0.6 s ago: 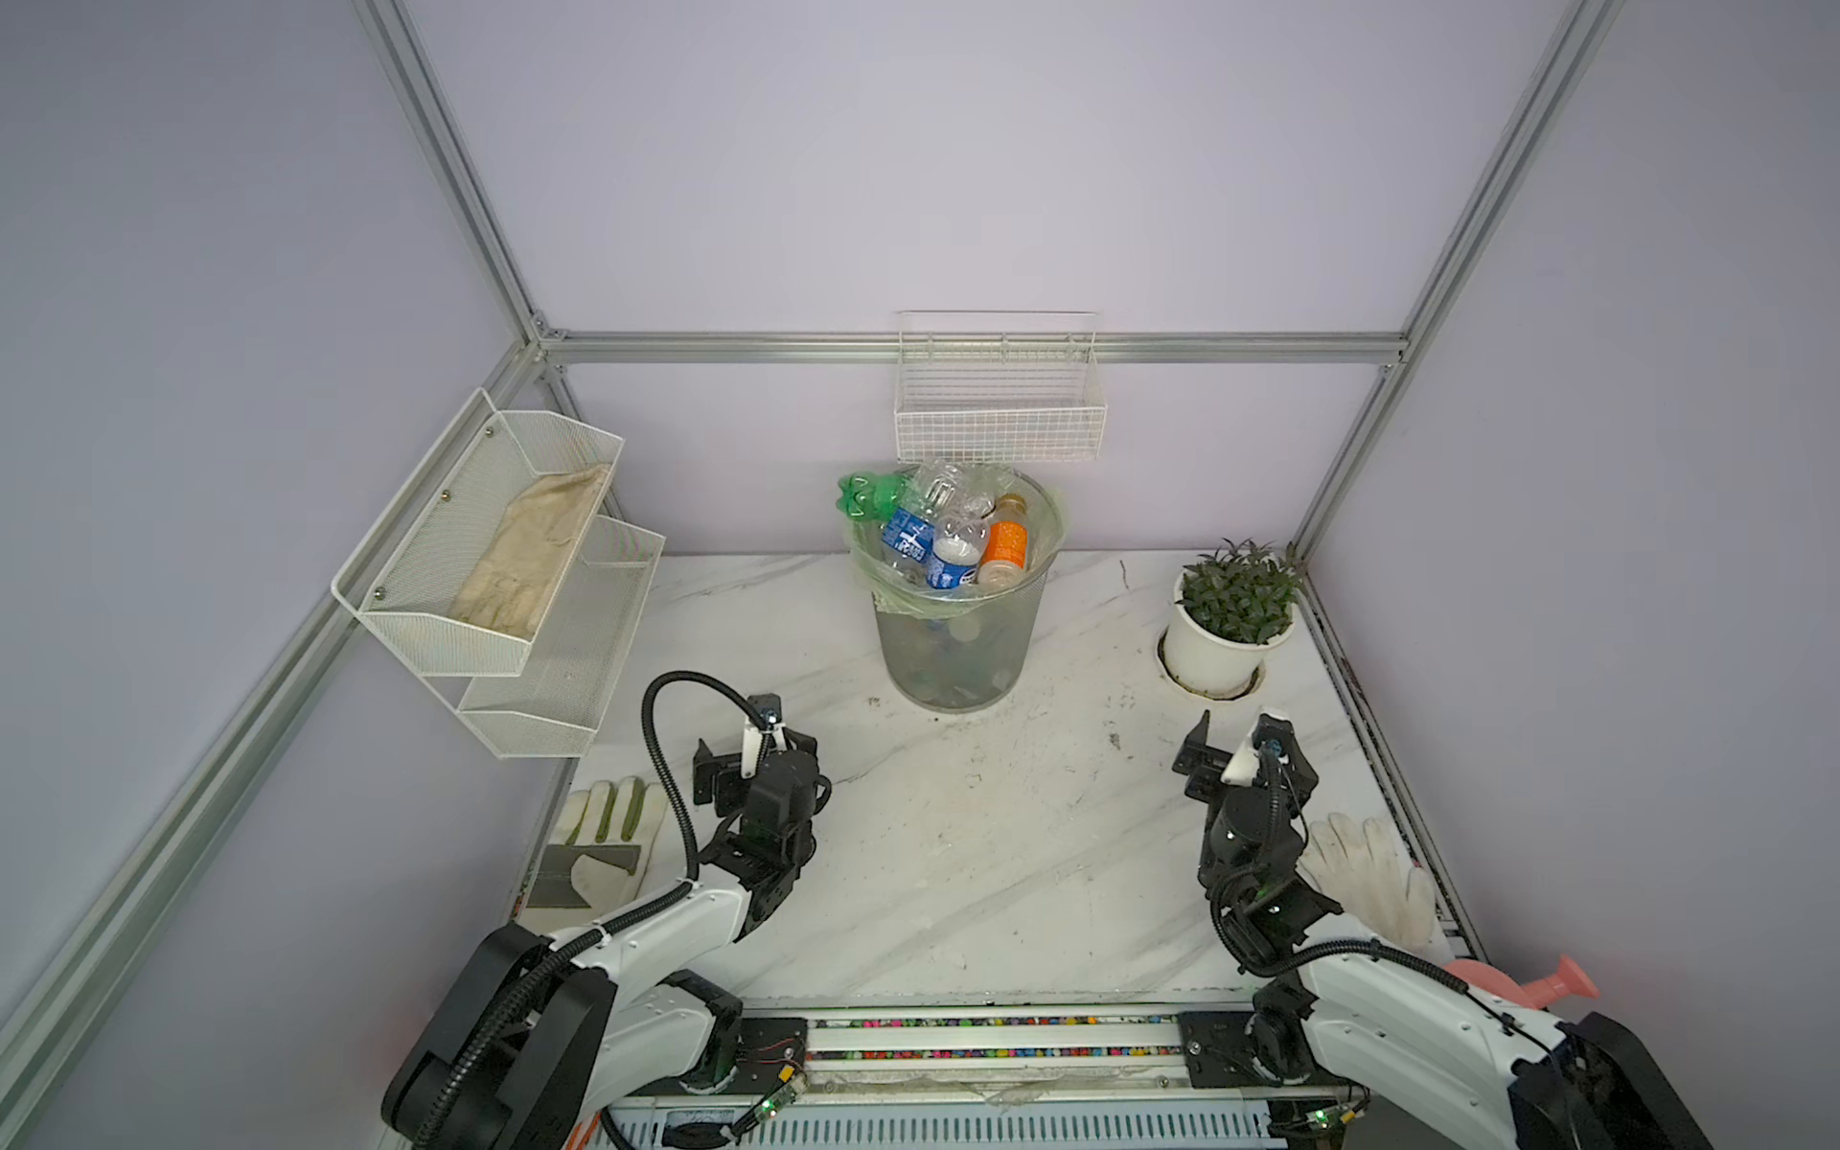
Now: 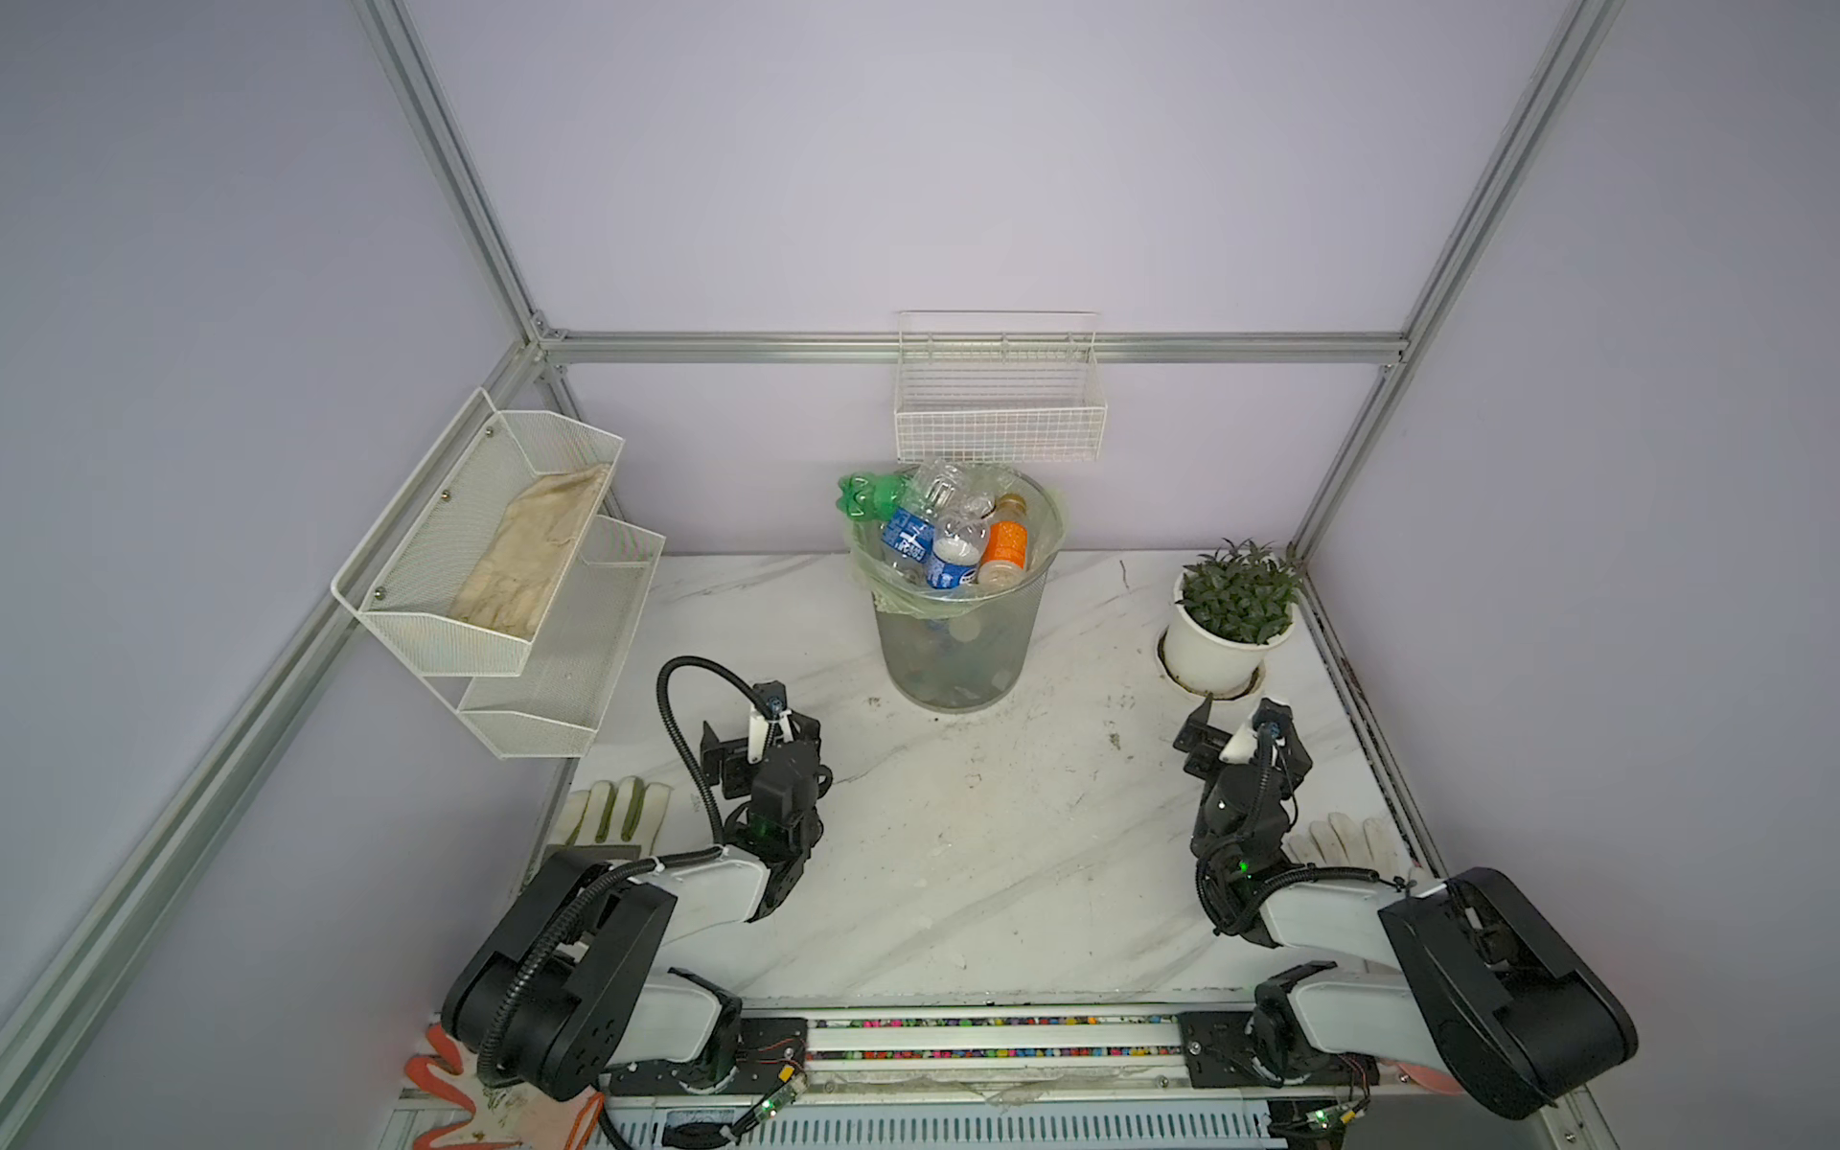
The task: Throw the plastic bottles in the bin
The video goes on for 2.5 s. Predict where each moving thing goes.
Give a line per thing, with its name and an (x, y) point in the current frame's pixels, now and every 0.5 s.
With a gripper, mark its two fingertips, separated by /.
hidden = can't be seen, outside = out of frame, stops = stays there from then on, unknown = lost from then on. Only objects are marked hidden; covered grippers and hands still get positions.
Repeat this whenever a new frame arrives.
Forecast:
robot's left gripper: (707, 721)/(782, 709) (708, 710)/(783, 695) (696, 714)/(773, 694) (686, 719)/(762, 701) (668, 719)/(743, 703) (684, 726)/(757, 714)
robot's right gripper: (1210, 696)/(1286, 724) (1224, 689)/(1296, 724) (1201, 710)/(1273, 735) (1162, 706)/(1233, 714) (1191, 646)/(1260, 662) (1185, 654)/(1253, 669)

